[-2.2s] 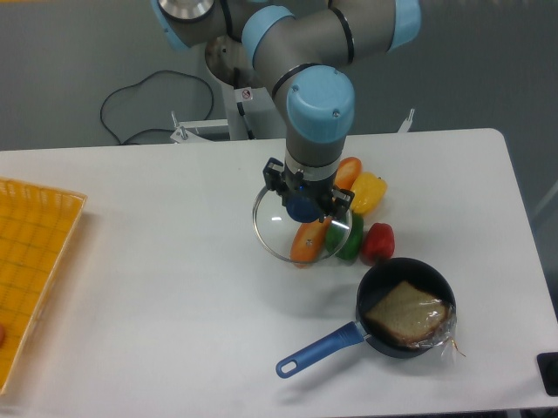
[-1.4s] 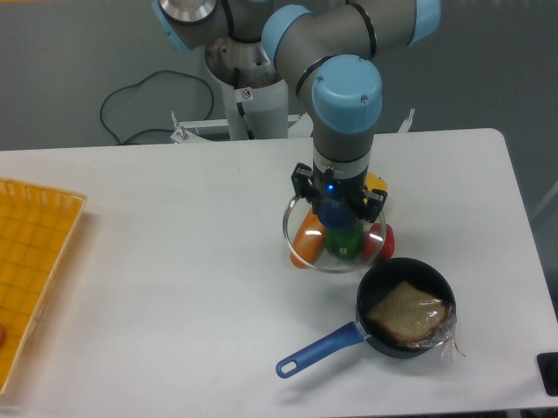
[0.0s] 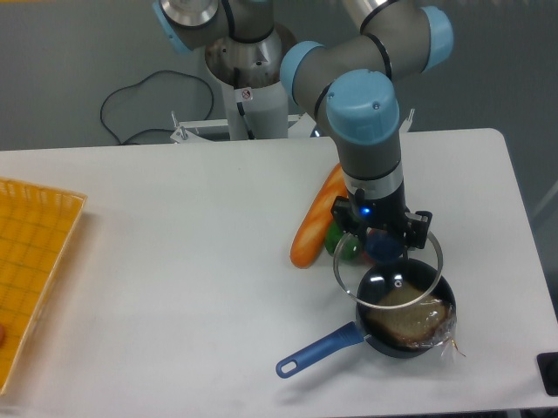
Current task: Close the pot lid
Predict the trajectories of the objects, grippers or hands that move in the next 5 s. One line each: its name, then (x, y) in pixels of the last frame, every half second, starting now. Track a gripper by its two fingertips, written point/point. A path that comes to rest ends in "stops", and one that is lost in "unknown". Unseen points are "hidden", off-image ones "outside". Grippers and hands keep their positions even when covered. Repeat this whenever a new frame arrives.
glass pot lid with blue knob: (388, 265) (398, 277) (415, 291) (432, 300) (433, 305) (433, 309) (432, 313) (428, 313) (424, 311) stops
gripper: (401, 255)/(372, 249) (411, 266)/(382, 261) (427, 281)/(398, 276) (447, 289)/(418, 284) (449, 295)/(420, 291) (448, 300)/(419, 296) (447, 302)/(418, 298) (442, 303)/(413, 299) (438, 302)/(410, 298) (436, 300)/(408, 296) (434, 300)/(406, 296)

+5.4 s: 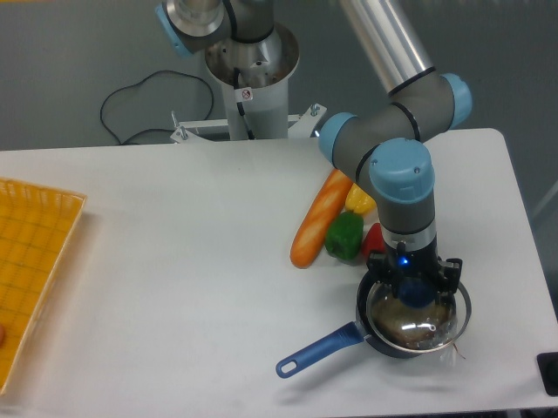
gripper: (432, 300)/(405, 296) (433, 300)/(405, 296) (436, 302)/(407, 298) (435, 302)/(406, 298) (434, 301)/(404, 297) (437, 301)/(402, 296) (439, 301)/(399, 295) (443, 300)/(396, 293) (448, 291)/(395, 284) (437, 275)/(382, 268) (443, 235)/(389, 229)

